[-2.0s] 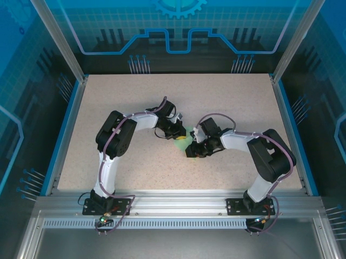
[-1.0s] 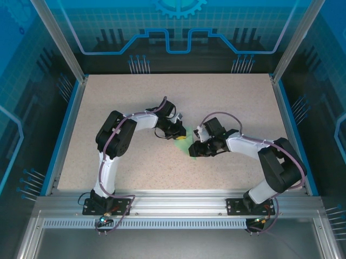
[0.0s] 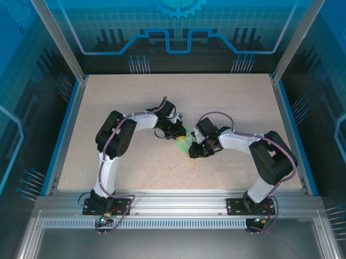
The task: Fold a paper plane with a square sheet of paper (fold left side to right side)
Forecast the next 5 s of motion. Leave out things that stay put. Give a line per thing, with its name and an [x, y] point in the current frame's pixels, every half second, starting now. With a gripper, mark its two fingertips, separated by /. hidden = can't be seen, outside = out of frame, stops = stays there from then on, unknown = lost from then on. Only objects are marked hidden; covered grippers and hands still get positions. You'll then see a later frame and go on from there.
robot's left gripper: [185, 138]/[185, 137] [184, 138]/[185, 138] [184, 138]/[185, 138] [184, 138]/[185, 138] [184, 138]/[185, 138] [184, 138]/[185, 138] [184, 138]/[185, 138] [184, 138]/[185, 138] [184, 137]/[186, 136] [188, 145]/[190, 144] [187, 146]/[188, 145]
robot's right gripper: [191, 156]/[195, 156] [193, 157]/[193, 157] [191, 157]/[192, 157] [192, 154]/[195, 154] [185, 156]/[188, 156] [186, 157]/[189, 157] stops

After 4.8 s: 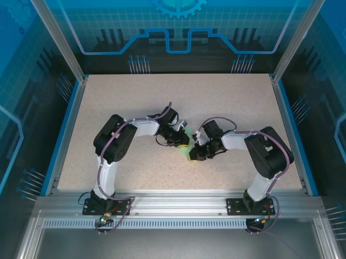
robot's left gripper: [187, 146]/[189, 145] [185, 144]/[187, 143] [182, 134]/[184, 133] [178, 125]/[180, 124] [163, 114]/[167, 112] [171, 138]/[177, 135] [171, 137]/[178, 134] [176, 137]/[183, 133] [182, 135]/[188, 132] [187, 131]/[187, 131] [187, 127]/[187, 127]
robot's right gripper: [190, 160]/[190, 160] [190, 160]/[190, 160] [190, 160]/[190, 160] [190, 160]/[190, 160] [187, 149]/[192, 150] [184, 136]/[192, 135] [186, 140]/[187, 140] [191, 139]/[191, 139] [192, 139]/[193, 139] [196, 137]/[203, 139] [209, 132]/[220, 137]

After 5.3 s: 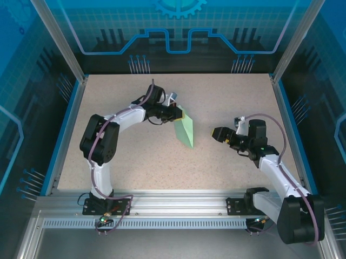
light green folded paper: [184, 127] [177, 115] [175, 110] [177, 113] [179, 116] [186, 117] [192, 124] [192, 136] [191, 140] stops
robot's left gripper: [183, 117]/[184, 117] [173, 102]/[173, 102] [172, 97]/[172, 97] [177, 102]/[177, 102] [178, 106]/[178, 106] [168, 110]/[173, 106] [128, 105]/[144, 101] [119, 113]/[135, 105] [130, 119]/[146, 112] [156, 133]/[165, 125] [180, 133]/[187, 127]
robot's right gripper: [212, 132]/[222, 138] [207, 132]/[215, 137] [189, 133]/[194, 136] [180, 121]/[183, 123] [183, 117]/[184, 119] [188, 118]/[188, 119] [197, 124]/[198, 124] [191, 136]/[192, 134] [181, 148]/[190, 140] [190, 141]/[206, 138] [198, 139]/[214, 140]

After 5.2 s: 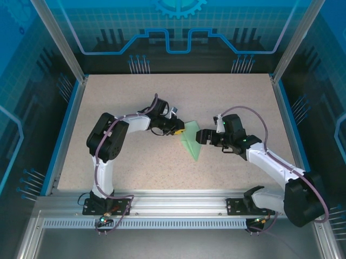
light green folded paper: [191, 139] [187, 143] [185, 144] [185, 144] [184, 141] stops
robot's left gripper: [183, 131]/[185, 129] [177, 133]/[177, 133] [177, 135]/[177, 135] [178, 134]/[178, 134] [169, 130]/[177, 129] [173, 145]/[186, 153] [176, 146]/[188, 156] [176, 145]/[184, 154] [177, 147]/[183, 152] [178, 148]/[184, 154] [179, 149]/[183, 153]
robot's right gripper: [197, 136]/[211, 138] [198, 133]/[205, 134] [192, 135]/[196, 136] [191, 137]/[193, 137] [193, 139]/[193, 139] [190, 131]/[190, 131] [190, 132]/[190, 132] stops

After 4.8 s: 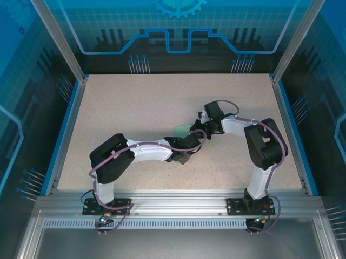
light green folded paper: [182, 139] [182, 140] [182, 140] [184, 137] [183, 134] [182, 132] [186, 131] [189, 129] [185, 123] [178, 120] [183, 133]
robot's left gripper: [179, 148]/[184, 154] [180, 150]/[183, 152] [178, 150]/[180, 152] [173, 140]/[175, 141] [171, 136]/[172, 136] [172, 134]/[174, 134] [174, 133]/[175, 134] [178, 134]/[179, 135] [175, 129]/[185, 139] [147, 109]/[164, 114] [155, 124]/[169, 126]
robot's right gripper: [189, 135]/[190, 135] [190, 135]/[190, 135] [192, 128]/[197, 131] [195, 132]/[201, 136] [188, 134]/[193, 139] [180, 131]/[186, 136] [193, 116]/[200, 125] [188, 118]/[195, 127] [190, 122]/[190, 122] [185, 119]/[185, 119] [194, 135]/[194, 135]

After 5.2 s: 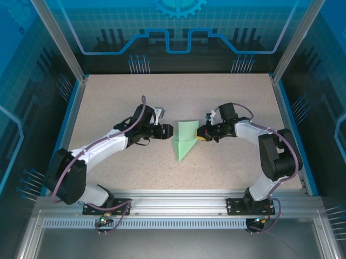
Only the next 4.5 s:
robot's left gripper: [162, 130]/[172, 131] [173, 141]/[182, 139] [178, 146]/[186, 142] [181, 145]/[188, 141] [183, 144]/[189, 139] [185, 143]/[191, 138] [172, 134]/[180, 129] [175, 146]/[183, 142] [181, 144]/[184, 142] [183, 144]/[183, 144]

